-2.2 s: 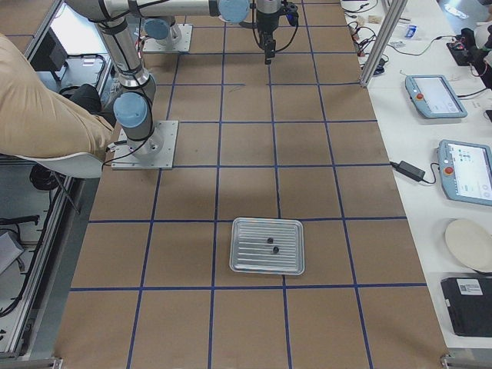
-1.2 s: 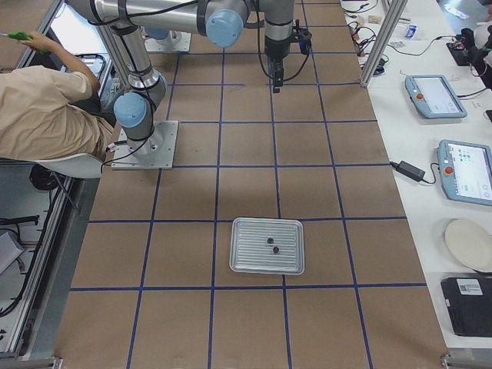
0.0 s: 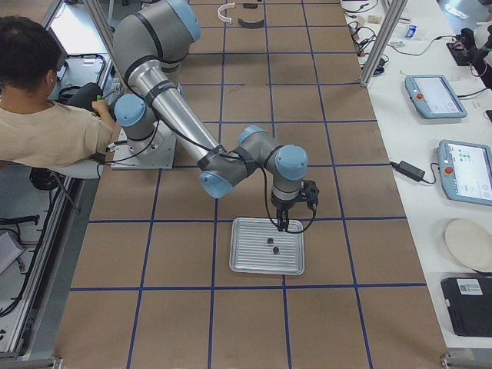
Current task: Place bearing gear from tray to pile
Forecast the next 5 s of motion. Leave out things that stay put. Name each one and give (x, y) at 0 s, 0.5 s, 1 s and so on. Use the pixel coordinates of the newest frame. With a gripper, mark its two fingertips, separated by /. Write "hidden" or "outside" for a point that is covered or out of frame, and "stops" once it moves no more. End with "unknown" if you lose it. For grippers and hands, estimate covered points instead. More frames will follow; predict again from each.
small black bearing gear: (270, 241) (270, 241) (270, 241) (270, 241) hidden hidden hidden (274, 238) (281, 196) (289, 149) (271, 115)
robot's right gripper: (279, 209)/(281, 232) (275, 222)/(277, 245) (271, 228)/(273, 250) (270, 233)/(272, 253) (270, 236)/(272, 252) (270, 238)/(271, 250) (270, 241)/(271, 247) (272, 226)/(272, 233) (285, 168)/(285, 173) (281, 114)/(282, 118) (262, 87)/(263, 90)

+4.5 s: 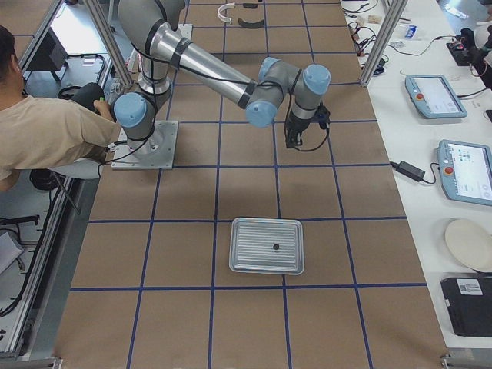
small black bearing gear: (289, 146) (269, 113) (251, 83) hidden hidden hidden (251, 83) (251, 83) (251, 83) (251, 83) (255, 80)
robot's left gripper: outside/(260, 2) outside/(260, 2) outside/(261, 3) outside/(265, 6) (265, 7)/(266, 16) (263, 33)/(263, 44) (257, 57)/(256, 68) (256, 69)/(254, 80) (254, 75)/(252, 85) (254, 77)/(252, 86) (253, 81)/(252, 84)
robot's right gripper: (280, 112)/(281, 116) (261, 86)/(261, 89) (252, 79)/(253, 83) (254, 74)/(254, 82) (277, 86)/(278, 101) (293, 130)/(296, 147) (285, 174)/(291, 194) (274, 213)/(281, 234) (275, 225)/(283, 245) (275, 236)/(281, 255) (274, 239)/(278, 254)

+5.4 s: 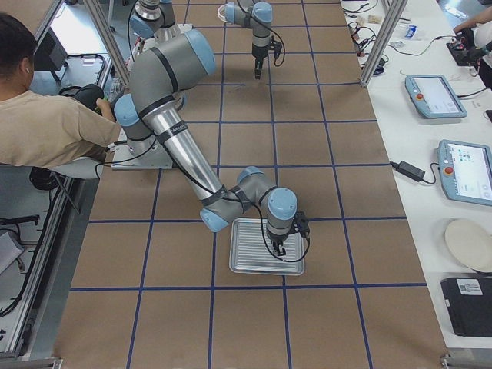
small black bearing gear: (281, 253) (287, 216) (293, 179) (294, 144) (278, 116) (261, 88) (253, 75) stops
robot's left gripper: (258, 75)/(257, 78) (277, 44)/(277, 47) (276, 15)/(276, 18) (264, 2)/(265, 4) (256, 4)/(256, 6) (252, 10)/(252, 12) (250, 13)/(250, 15) (250, 13)/(250, 16) outside/(258, 6) outside/(273, 4) (272, 18)/(271, 28)
robot's right gripper: (275, 242)/(277, 252) (277, 241)/(279, 247) (295, 199)/(296, 205) (292, 134)/(292, 138) (274, 89)/(274, 93) (257, 70)/(256, 74) (258, 68)/(256, 73) (275, 66)/(272, 80) (268, 54)/(267, 69) (260, 41)/(259, 57) (268, 42)/(270, 56)

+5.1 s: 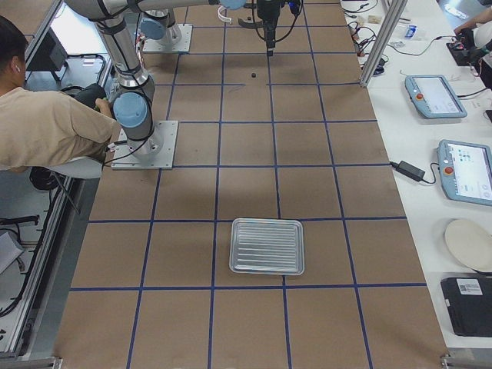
robot's left gripper: (270, 23)/(270, 33) (262, 48)/(262, 59) (257, 59)/(256, 70) (255, 65)/(253, 75) (254, 69)/(253, 77) (255, 72)/(254, 76) (267, 59)/(267, 62) (278, 21)/(278, 23) (268, 0)/(268, 2) (256, 1)/(256, 3) (251, 6)/(251, 7)

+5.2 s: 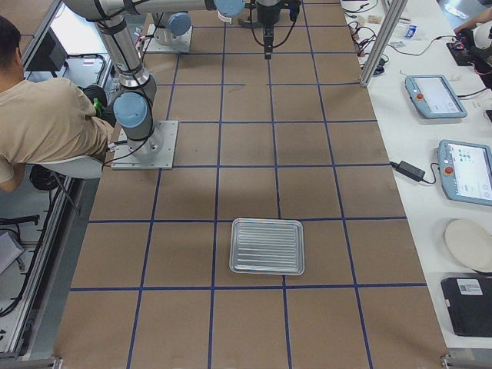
robot's left gripper: (250, 8)/(250, 10) (249, 11)/(248, 13) (248, 12)/(247, 14) (248, 13)/(247, 14) (249, 11)/(249, 14) (252, 2)/(251, 10) outside outside outside outside outside

